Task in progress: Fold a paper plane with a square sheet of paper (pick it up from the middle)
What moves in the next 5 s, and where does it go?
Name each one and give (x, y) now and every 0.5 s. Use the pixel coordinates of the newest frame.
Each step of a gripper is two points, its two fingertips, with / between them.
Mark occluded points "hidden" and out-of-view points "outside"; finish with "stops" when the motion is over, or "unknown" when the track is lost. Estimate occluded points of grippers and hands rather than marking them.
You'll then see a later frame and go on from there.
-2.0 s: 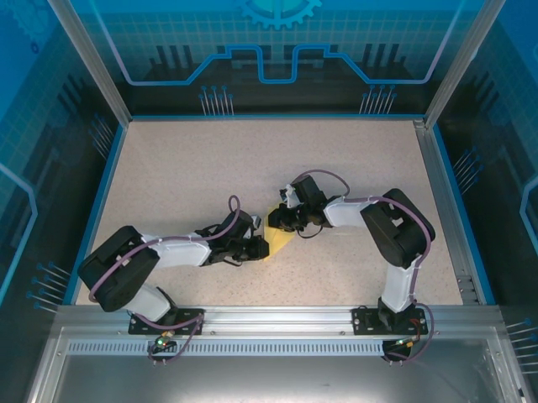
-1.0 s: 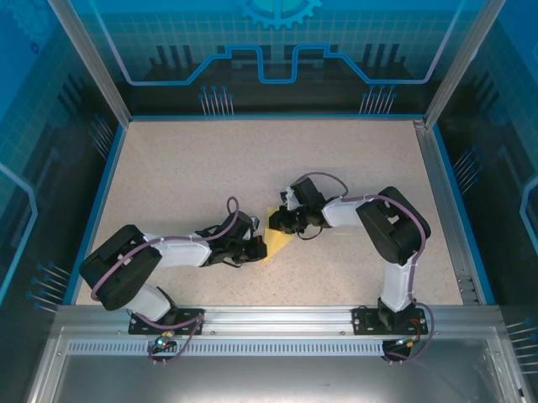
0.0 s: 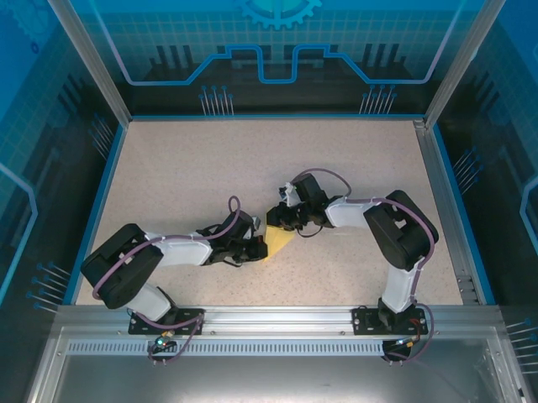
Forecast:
robot's left gripper: (266, 253)/(266, 253) (266, 253)/(266, 253) (263, 253)/(269, 252) (248, 238)/(256, 234) (260, 239)/(266, 236) (266, 240)/(267, 239) (267, 240)/(268, 240) (269, 240)/(269, 240) (267, 240)/(271, 238) (267, 244)/(272, 241) (267, 251)/(273, 249)

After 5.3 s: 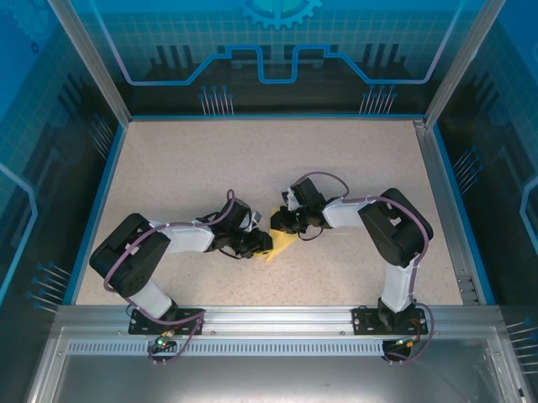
robot's left gripper: (266, 252)/(273, 249) (267, 253)/(271, 251) (269, 254)/(270, 254) (269, 257)/(272, 256) (269, 251)/(273, 250) (275, 253)/(278, 252) (269, 257)/(272, 256) (271, 257)/(275, 256) (270, 260)/(273, 259) (260, 264)/(263, 264) (274, 245)/(278, 244)

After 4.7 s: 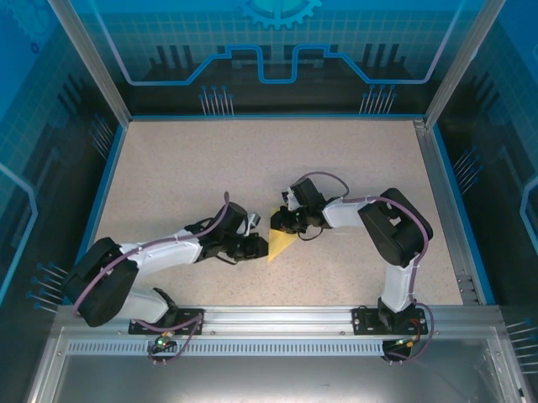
robot's left gripper: (265, 253)/(268, 253) (273, 246)/(277, 245) (271, 247)/(273, 247) (270, 247)/(272, 247) (270, 247)/(272, 247) (270, 247)/(271, 247) (269, 246)/(271, 246) (269, 246)/(271, 246) (269, 246)/(271, 246) (268, 246)/(271, 246) (276, 230)/(281, 228)
robot's right gripper: (271, 227)/(274, 228) (271, 227)/(274, 228) (272, 226)/(275, 227) (273, 223)/(274, 223) (271, 232)/(272, 232) (277, 221)/(278, 221) (280, 212)/(281, 213) (290, 195)/(291, 196) (279, 207)/(281, 207) (279, 221)/(280, 221) (279, 221)/(280, 221)

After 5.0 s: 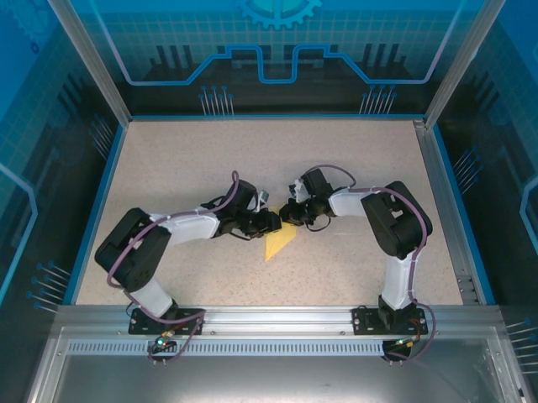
robot's left gripper: (277, 230)/(282, 228) (273, 247)/(278, 244) (271, 249)/(277, 246) (273, 257)/(279, 254) (266, 264)/(271, 261) (265, 234)/(271, 232) (266, 231)/(273, 230) (265, 232)/(272, 231) stops
robot's right gripper: (279, 221)/(280, 221) (279, 221)/(280, 221) (279, 221)/(280, 221) (279, 221)/(280, 221) (279, 221)/(280, 221) (280, 217)/(284, 218) (290, 223)/(298, 226) (293, 229)/(302, 232) (291, 228)/(300, 231) (291, 229)/(298, 232) (287, 228)/(295, 232)

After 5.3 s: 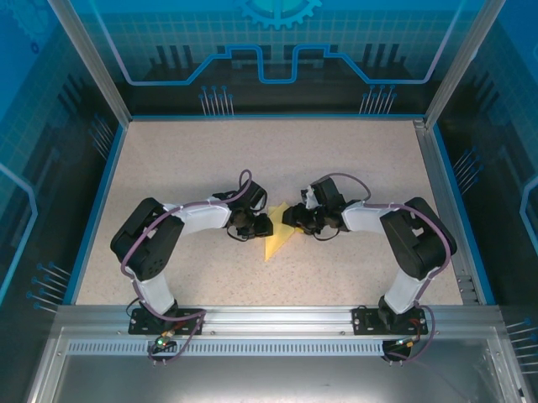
yellow folded paper: (280, 228) (280, 222) (281, 217) (282, 212) (305, 226) (277, 236) (272, 239) (273, 237) (274, 237) (277, 238) (279, 237)
robot's left gripper: (263, 235)/(269, 234) (262, 235)/(269, 234) (262, 235)/(269, 234) (244, 227)/(254, 224) (214, 227)/(227, 221) (205, 232)/(219, 225) (214, 238)/(230, 231) (231, 237)/(246, 231) (236, 236)/(252, 229) (241, 236)/(256, 229) (243, 237)/(258, 230)
robot's right gripper: (282, 222)/(291, 227) (279, 221)/(286, 225) (275, 223)/(277, 224) (280, 210)/(281, 210) (305, 217)/(307, 216) (266, 237)/(277, 231) (262, 225)/(284, 222) (269, 221)/(276, 222) (285, 221)/(287, 222) (290, 212)/(295, 213) (281, 246)/(282, 246)

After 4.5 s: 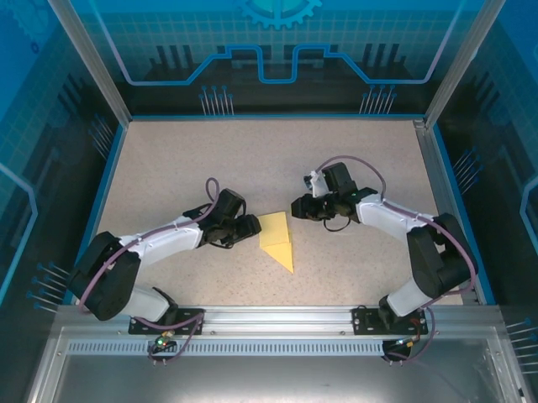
robot's left gripper: (241, 236)/(256, 229) (243, 237)/(258, 230) (247, 238)/(262, 231) (255, 238)/(269, 231) (261, 240)/(274, 233) (263, 239)/(274, 233) (263, 239)/(276, 231) (268, 236)/(277, 231) (275, 232)/(277, 230) stops
robot's right gripper: (290, 213)/(295, 213) (281, 246)/(282, 246) (288, 249)/(288, 249) (289, 246)/(290, 247) (290, 244)/(292, 246) (292, 239)/(295, 240) (294, 242)/(297, 243) (295, 243)/(297, 244) (296, 241)/(299, 242) (291, 243)/(304, 239) (279, 259)/(292, 247)

